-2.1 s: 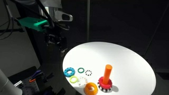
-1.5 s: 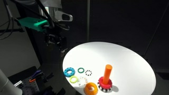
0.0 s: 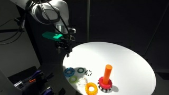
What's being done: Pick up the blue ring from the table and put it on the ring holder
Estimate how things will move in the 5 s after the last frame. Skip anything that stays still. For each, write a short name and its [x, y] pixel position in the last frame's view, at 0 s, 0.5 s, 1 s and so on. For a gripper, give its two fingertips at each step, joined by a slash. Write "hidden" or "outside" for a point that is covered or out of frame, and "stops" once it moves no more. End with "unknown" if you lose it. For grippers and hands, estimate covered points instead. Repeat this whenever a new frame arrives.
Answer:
blue ring: [69, 72] [69, 72] [69, 72] [69, 72] [69, 72] [69, 72] [69, 72] [70, 72] [70, 72] [74, 69] [79, 65]
gripper: [67, 57]/[59, 54] [67, 58]/[60, 55] [67, 61]/[60, 57] [68, 64]/[61, 61] [68, 68]/[61, 64] [69, 70]/[62, 66] [70, 71]/[63, 68] [69, 72]/[64, 69] [68, 71]/[66, 70] [72, 68]/[69, 67] [76, 65]/[73, 63]

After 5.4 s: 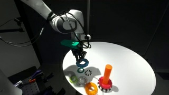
blue ring: [82, 63] [89, 61] [96, 61] [101, 63] [107, 65] [110, 66] [111, 66] [109, 71] [106, 79] [106, 79] [106, 80]
gripper: [80, 63]/[77, 61] [87, 60]/[84, 58] [93, 61]/[89, 59] [99, 64]/[95, 61] [104, 64]/[100, 62] [107, 65]/[103, 63] [108, 66]/[104, 64] [107, 64]/[103, 62] [109, 66]/[102, 61] [110, 66]/[99, 59] [102, 63]/[92, 57]

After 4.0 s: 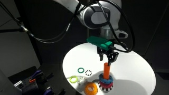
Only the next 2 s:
gripper: [109, 66]/[102, 61] [110, 66]/[99, 59] [102, 63]/[92, 57] [90, 62]/[80, 56] [79, 60]/[71, 54]

